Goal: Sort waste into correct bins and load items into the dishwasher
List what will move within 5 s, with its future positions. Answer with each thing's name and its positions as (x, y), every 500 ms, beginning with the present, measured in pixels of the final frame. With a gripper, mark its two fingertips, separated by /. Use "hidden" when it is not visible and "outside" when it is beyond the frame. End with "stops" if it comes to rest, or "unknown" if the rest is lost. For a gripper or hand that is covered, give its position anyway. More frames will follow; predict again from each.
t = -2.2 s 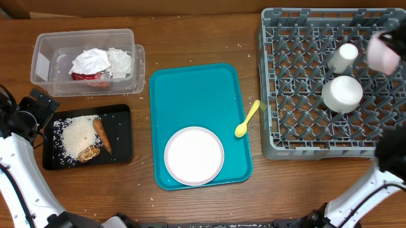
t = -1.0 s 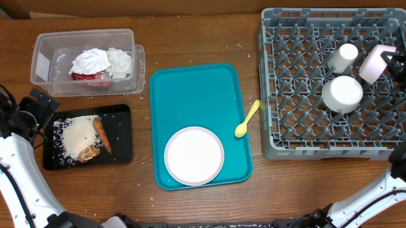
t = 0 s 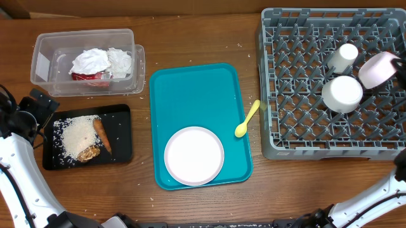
pink bowl: (379, 70) (393, 65) (403, 61) (403, 62) (404, 63) (401, 67) (392, 64) (387, 66) (388, 73) (390, 78) (396, 90)
robot's right gripper: (396, 61)/(395, 63) outside (398, 55)/(404, 66) (376, 41)/(392, 51) (385, 60)/(398, 68) (390, 58)/(390, 58) (389, 43)/(390, 43) (387, 58)/(387, 58) (393, 67)/(393, 68) (404, 76)/(403, 79) outside

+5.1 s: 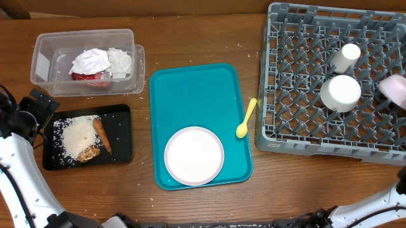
pink bowl: (397, 92) (400, 92) (400, 92) (399, 93) (398, 96) (390, 99) hidden (388, 100) stops
pale pink plate: (194, 156) (194, 156) (194, 156) (194, 156) (194, 156) (194, 156) (194, 156) (194, 156) (194, 156) (194, 156) (193, 144)
robot's right gripper: outside outside outside outside outside (401, 83)/(401, 83) (330, 44)/(346, 58) (207, 87)/(239, 86) (193, 131)/(215, 116) (204, 139)/(219, 128) (213, 140)/(213, 140)

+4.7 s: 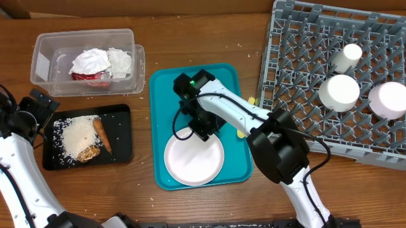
pale pink plate: (194, 156) (192, 135) (206, 93) (291, 28) (317, 20) (315, 27) (313, 33) (318, 25) (318, 28) stops
robot's right gripper: (206, 141)/(217, 133) (214, 140)/(214, 140) (229, 82)/(230, 82) (336, 30)/(336, 30) (348, 32)/(348, 32) (332, 39)/(333, 39) (338, 43)/(338, 43) (310, 39)/(325, 44) (297, 32)/(314, 39) (328, 31)/(340, 45) (315, 44)/(326, 59)

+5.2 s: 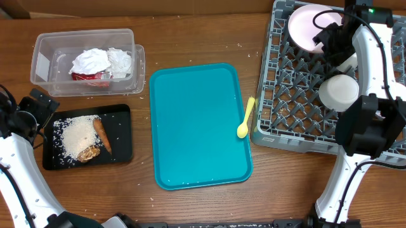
pale pink plate: (315, 28) (313, 30) (308, 32) (331, 32) (321, 21) (325, 19) (327, 21) (327, 25) (323, 31) stops
robot's right gripper: (317, 45)/(327, 60) (315, 47)/(325, 62) (328, 51)/(328, 51) (359, 46)/(359, 46) (348, 25)/(348, 25) (356, 19)/(356, 19) (357, 16)/(357, 17) (356, 23)/(356, 23) (321, 22)/(345, 24) (266, 35)/(292, 43) (255, 78)/(276, 84)

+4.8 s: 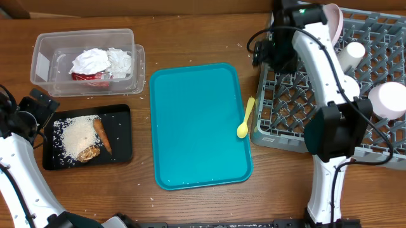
pink bowl: (388, 100) (388, 100) (396, 97) (404, 94) stops
pale pink plate: (322, 32) (322, 32) (329, 32) (335, 32) stops
grey dishwasher rack: (338, 83) (338, 83) (345, 81) (352, 80) stops
white cup: (350, 57) (350, 57) (355, 56) (361, 54) stops
white bowl: (339, 93) (339, 93) (347, 92) (356, 91) stops
robot's right gripper: (255, 66)/(277, 73) (262, 85)/(273, 88) (265, 89)/(273, 90) (280, 89)/(288, 90) (281, 93)/(287, 93) (269, 87)/(281, 90) (221, 90)/(252, 98) (243, 106)/(259, 113) (243, 108)/(257, 115) stops

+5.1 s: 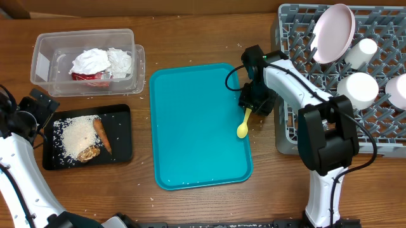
yellow plastic spoon: (246, 118) (247, 120) (253, 104) (259, 89) (289, 52) (302, 44) (301, 54) (288, 76) stops
robot's right gripper: (246, 110)/(259, 116) (250, 113)/(259, 118) (249, 119)/(253, 121) (253, 109)/(256, 111) (283, 50)/(284, 51) (318, 23)/(318, 23) (298, 33)/(311, 38) (299, 42)/(327, 55) (323, 70)/(360, 88) (313, 101)/(349, 119) (302, 105)/(336, 113)

